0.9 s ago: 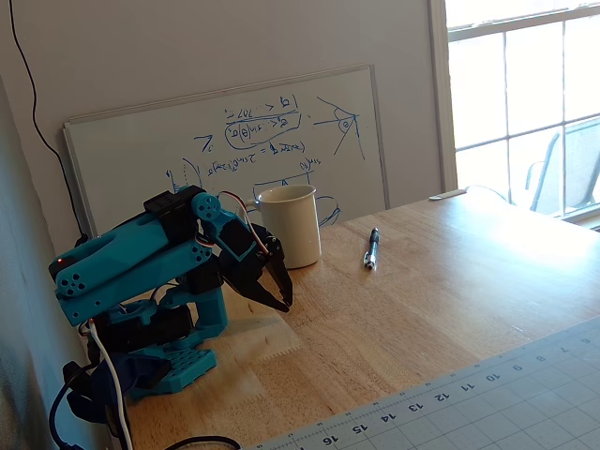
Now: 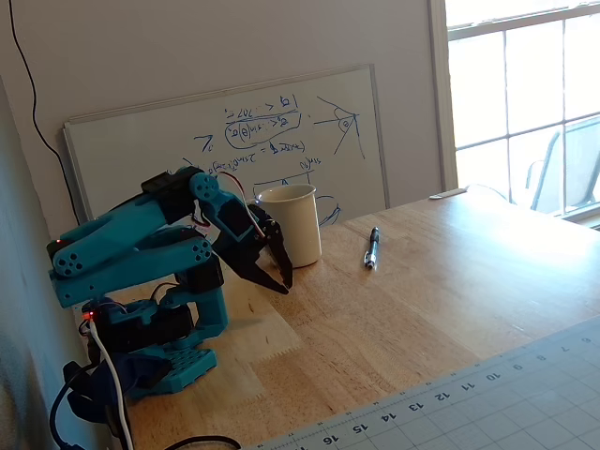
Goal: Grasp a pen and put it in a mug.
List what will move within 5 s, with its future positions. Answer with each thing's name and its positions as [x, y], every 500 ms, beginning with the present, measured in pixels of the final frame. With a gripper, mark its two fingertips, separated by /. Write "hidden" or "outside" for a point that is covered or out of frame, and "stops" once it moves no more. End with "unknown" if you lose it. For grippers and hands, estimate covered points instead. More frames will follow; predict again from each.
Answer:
black and silver pen: [372, 249] [372, 249] [372, 249] [372, 249] [372, 249] [370, 249] [376, 237] [380, 187] [357, 133] [317, 127] [297, 142]
gripper: [289, 292]/[289, 292] [322, 234]/[340, 223] [379, 229]/[403, 225] [380, 240]/[403, 239] [362, 256]/[385, 256] [362, 256]/[384, 256] [362, 255]/[370, 255] [383, 183]/[391, 181] [364, 130]/[365, 122] [329, 118]/[325, 113] [308, 136]/[302, 132]

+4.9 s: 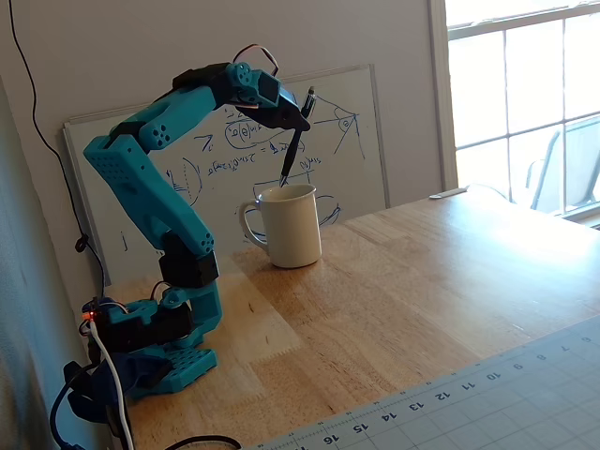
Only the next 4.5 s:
black and silver pen: [297, 137] [294, 161] [291, 184] [290, 206] [292, 220] stops
gripper: [308, 126]/[302, 122] [302, 173]/[295, 171] [296, 175]/[289, 174] [294, 165]/[271, 160] [324, 158]/[300, 128] [334, 175]/[335, 148] [283, 267]/[301, 251] [289, 282]/[298, 273] [290, 304]/[298, 295] [289, 303]/[290, 302]

